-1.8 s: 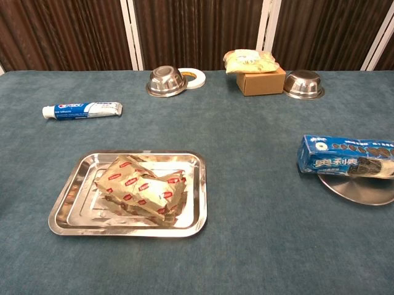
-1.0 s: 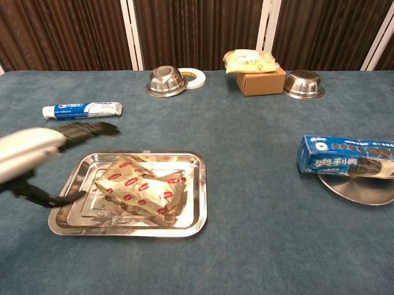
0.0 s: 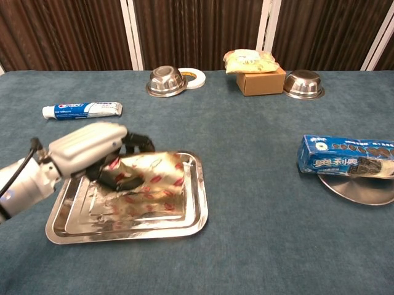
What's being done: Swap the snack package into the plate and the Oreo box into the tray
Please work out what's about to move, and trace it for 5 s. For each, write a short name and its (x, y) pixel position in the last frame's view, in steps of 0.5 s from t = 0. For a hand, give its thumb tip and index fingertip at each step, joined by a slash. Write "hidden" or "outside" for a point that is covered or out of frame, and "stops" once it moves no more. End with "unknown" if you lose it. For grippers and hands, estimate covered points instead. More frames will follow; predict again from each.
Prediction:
gold Lipton snack package: (142, 173) (188, 119) (203, 130) stops
blue Oreo box: (353, 157) (353, 157) (353, 157) (353, 157) (353, 157) (356, 157) (336, 171) (301, 204) (279, 218) (275, 215) (275, 215)
left robot hand: (143, 180)/(153, 154) (189, 126)/(198, 101) (207, 129)/(226, 92) (186, 132)/(211, 90) (83, 148)/(111, 93) (52, 148)/(77, 92) (36, 147)/(61, 87) (29, 146)/(53, 85) (26, 146)/(50, 87) (19, 147)/(43, 88) (9, 146)/(33, 88)
right robot hand: outside outside outside outside (393, 175)/(368, 121) (378, 174)/(362, 136) (356, 187)/(338, 151) (324, 218)/(304, 181) (318, 228)/(277, 170) (293, 186)/(253, 122) (235, 139)/(217, 91)

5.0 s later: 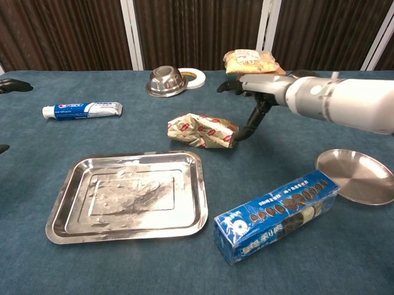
gold Lipton snack package: (203, 130) (184, 127) (193, 112) (274, 92) (345, 141) (352, 167) stops
blue Oreo box: (275, 215) (275, 215) (275, 215) (275, 215) (275, 215) (275, 215) (275, 215) (275, 215) (275, 215) (281, 207) (204, 175)
left robot hand: (9, 146)/(33, 88) (0, 146)/(17, 87) (0, 146)/(17, 87) (10, 150)/(35, 89) (41, 170)/(73, 107) (67, 175)/(100, 109) (151, 208)/(194, 135) (259, 229)/(279, 160) (282, 236)/(297, 173) (286, 214)/(295, 177) (207, 171)/(207, 158)
right robot hand: (235, 139)/(217, 91) (200, 152)/(195, 120) (204, 130)/(204, 102) (286, 112)/(283, 78) (372, 166)/(361, 127) (393, 178)/(376, 127) outside outside outside outside outside

